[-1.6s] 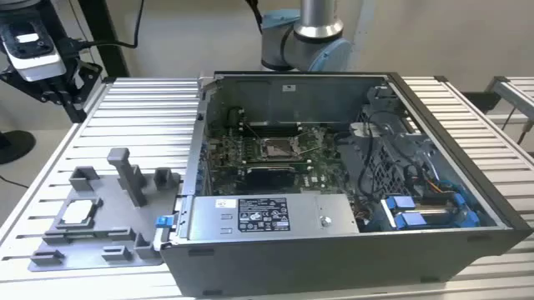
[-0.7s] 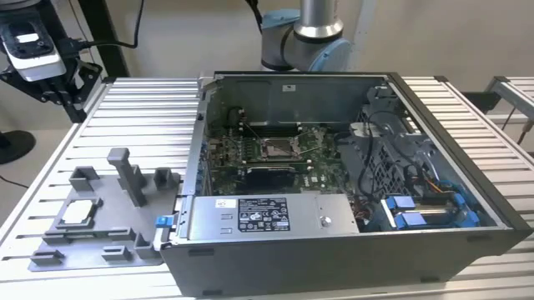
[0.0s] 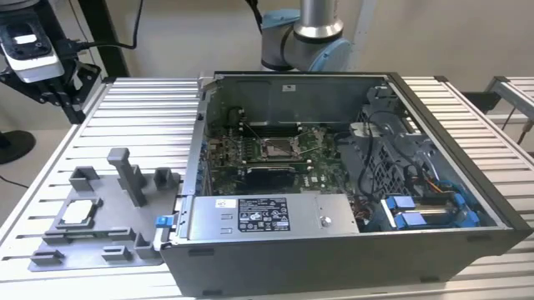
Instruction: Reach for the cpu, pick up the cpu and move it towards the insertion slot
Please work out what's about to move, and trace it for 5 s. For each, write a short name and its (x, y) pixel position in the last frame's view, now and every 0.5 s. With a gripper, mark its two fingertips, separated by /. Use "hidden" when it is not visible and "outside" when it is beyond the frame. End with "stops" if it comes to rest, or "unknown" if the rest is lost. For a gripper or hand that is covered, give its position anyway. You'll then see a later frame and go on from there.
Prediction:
gripper: (76, 119)/(76, 119) (69, 123)/(69, 123) (61, 126)/(61, 126) (56, 130)/(56, 130) (51, 132)/(51, 132) (46, 132)/(46, 132) (44, 132)/(44, 132) (44, 132)/(44, 132) (69, 126)/(10, 127) stops

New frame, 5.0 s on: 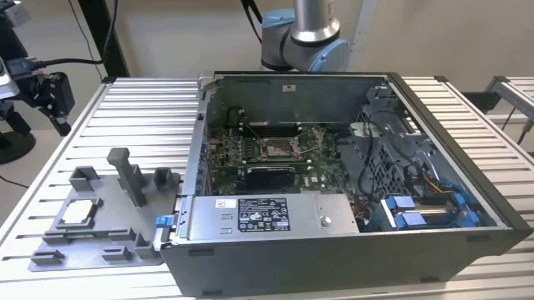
gripper: (70, 127)/(10, 128) (70, 129)/(12, 130) (71, 130)/(13, 131) (72, 131)/(14, 133) (73, 133)/(15, 134) (74, 134)/(16, 135) (74, 136)/(17, 137) (75, 137)/(18, 138) (76, 139)/(19, 140) stops

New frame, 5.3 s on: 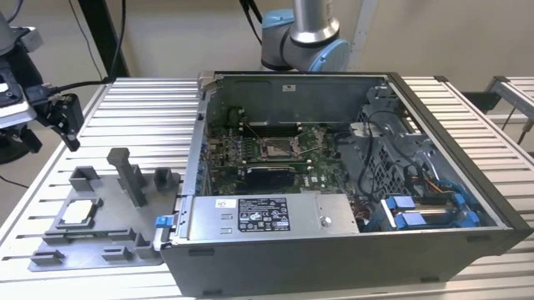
gripper: (78, 142)/(22, 143) (79, 143)/(23, 145) (79, 144)/(24, 146) (80, 146)/(25, 147) (81, 149)/(26, 150) (81, 153)/(27, 154) (82, 157)/(27, 158) (82, 160)/(28, 161) (82, 163)/(28, 165) stops

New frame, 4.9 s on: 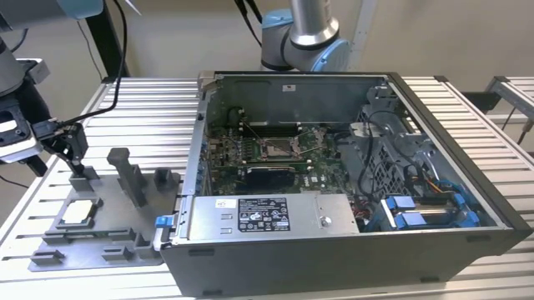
gripper: (82, 166)/(28, 168) (82, 166)/(28, 168) (80, 167)/(26, 168) (78, 167)/(24, 168) (76, 167)/(22, 169) (73, 168)/(19, 169) (71, 168)/(17, 170) (69, 169)/(15, 171) (69, 173)/(15, 175) (75, 177)/(21, 179) (79, 184)/(25, 186)

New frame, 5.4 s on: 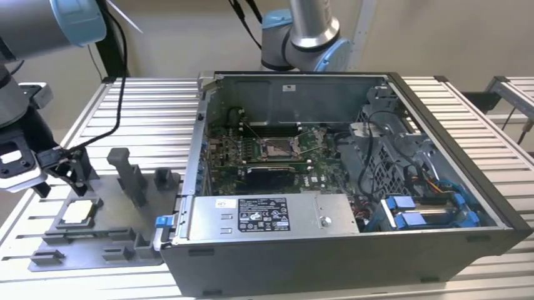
gripper: (84, 187)/(30, 189) (87, 189)/(34, 191) (87, 190)/(34, 191) (89, 193)/(37, 195) (90, 196)/(38, 198) (91, 199)/(40, 201) (92, 200)/(41, 202) (92, 201)/(42, 203) (93, 202)/(43, 204) stops

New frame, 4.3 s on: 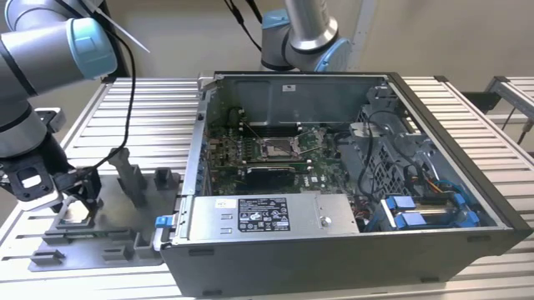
silver square CPU: (78, 212) (78, 212) (78, 212) (78, 212) (78, 212) (78, 212) (77, 212) (77, 211) (75, 210) (73, 207) (70, 203)
gripper: (94, 203)/(44, 205) (94, 204)/(45, 206) (95, 205)/(45, 207) (95, 205)/(46, 207) (95, 205)/(46, 207) (95, 205)/(46, 207) (95, 205)/(46, 207) (74, 210)/(74, 210) (74, 210)/(74, 210) (74, 210)/(74, 210) (70, 206)/(70, 206)

